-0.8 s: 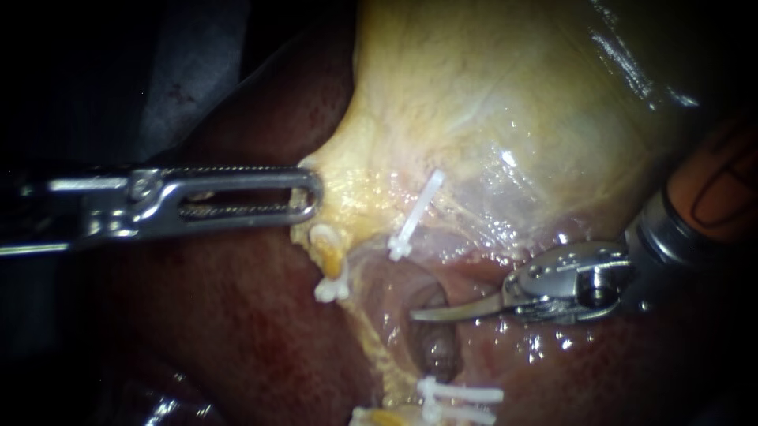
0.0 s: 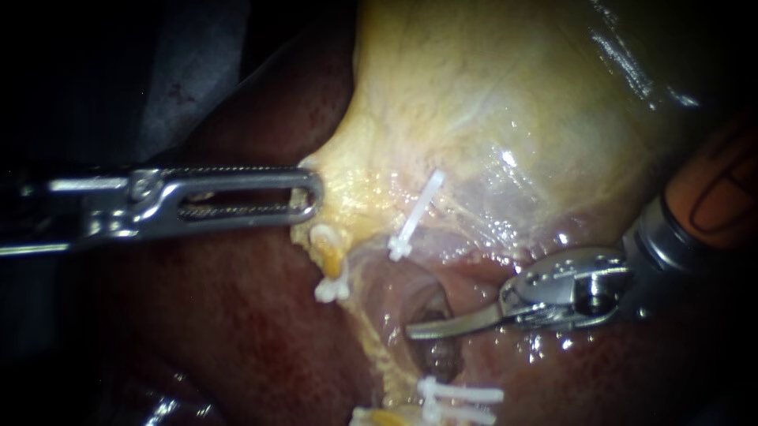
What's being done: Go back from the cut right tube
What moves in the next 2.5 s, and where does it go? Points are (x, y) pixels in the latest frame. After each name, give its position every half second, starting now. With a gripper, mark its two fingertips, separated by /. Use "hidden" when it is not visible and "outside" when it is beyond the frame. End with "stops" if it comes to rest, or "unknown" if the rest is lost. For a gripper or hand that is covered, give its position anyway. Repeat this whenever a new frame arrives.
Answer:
left gripper: (321, 189)/(316, 198) (322, 190)/(318, 199) (324, 191)/(319, 199) (326, 193)/(322, 201) (341, 202)/(336, 210) (359, 214)/(354, 222)
right gripper: (407, 330)/(407, 335) (440, 292)/(450, 324) (472, 254)/(493, 313) (504, 218)/(532, 295) (523, 198)/(551, 277) (523, 196)/(551, 276)

